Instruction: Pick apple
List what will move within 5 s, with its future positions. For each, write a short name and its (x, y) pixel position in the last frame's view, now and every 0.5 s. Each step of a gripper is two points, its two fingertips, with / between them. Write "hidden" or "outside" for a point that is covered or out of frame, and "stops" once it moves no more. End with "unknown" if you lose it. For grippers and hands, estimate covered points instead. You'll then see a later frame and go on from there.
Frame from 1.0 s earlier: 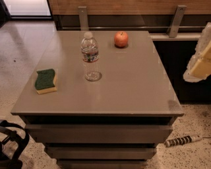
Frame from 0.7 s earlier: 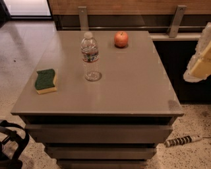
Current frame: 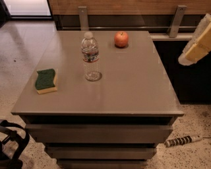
robot gripper: (182, 61)/(210, 12) (173, 53)/(206, 3) (162, 50)/(191, 2) (150, 50)/(176, 7) (141, 47)/(166, 10) (131, 43)/(155, 13) (126, 43)/(147, 17) (121, 43)/(142, 21) (120, 45)/(141, 25) (119, 46)/(140, 28) (118, 47)/(138, 29)

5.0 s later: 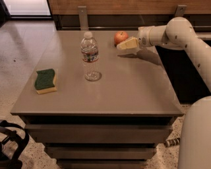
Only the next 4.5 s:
red apple: (121, 39) (121, 39) (121, 39) (121, 39) (121, 39) (121, 39) (121, 39) (123, 35) (126, 31) (129, 25)
robot gripper: (118, 47)/(138, 29) (118, 46)/(138, 29) (117, 45)/(137, 28) (114, 46)/(133, 30) (112, 45)/(128, 31) (113, 42)/(121, 33) (113, 42)/(120, 34) (116, 39)/(123, 30) (119, 35)/(126, 26) (121, 30)/(129, 20)

